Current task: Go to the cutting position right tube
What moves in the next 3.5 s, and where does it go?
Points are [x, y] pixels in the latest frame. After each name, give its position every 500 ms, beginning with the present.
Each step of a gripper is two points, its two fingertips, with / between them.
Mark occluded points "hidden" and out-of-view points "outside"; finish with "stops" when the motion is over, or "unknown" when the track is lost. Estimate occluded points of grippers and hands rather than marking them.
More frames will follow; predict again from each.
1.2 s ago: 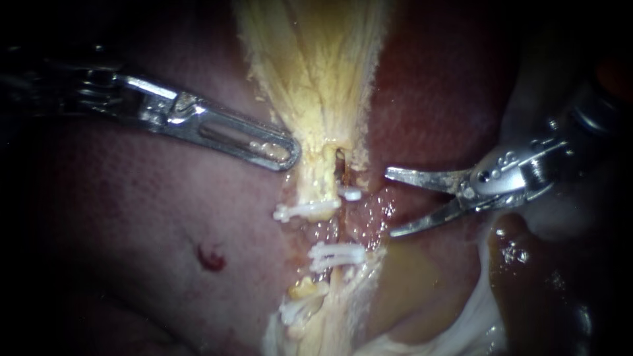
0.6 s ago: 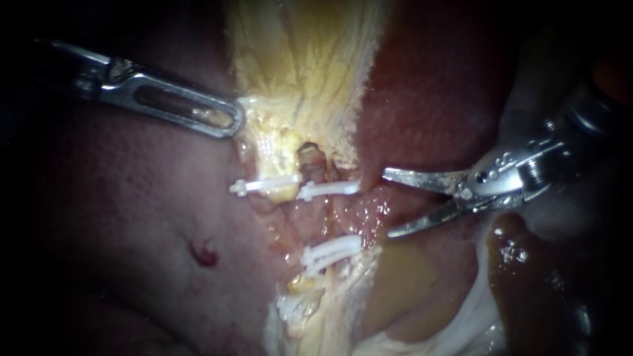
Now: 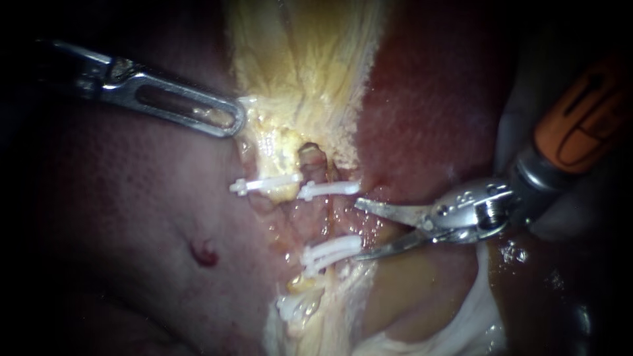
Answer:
thin reddish tube with white clips: [329, 218] [329, 218] [329, 220] [324, 222] [316, 223] [314, 223] [317, 226] [320, 227]
right gripper: [355, 202]/[351, 258] [325, 199]/[312, 248] [295, 206]/[304, 253] [278, 211]/[291, 260] [263, 222]/[279, 270] [251, 223]/[263, 271] [248, 228]/[264, 276] [249, 230]/[265, 280]

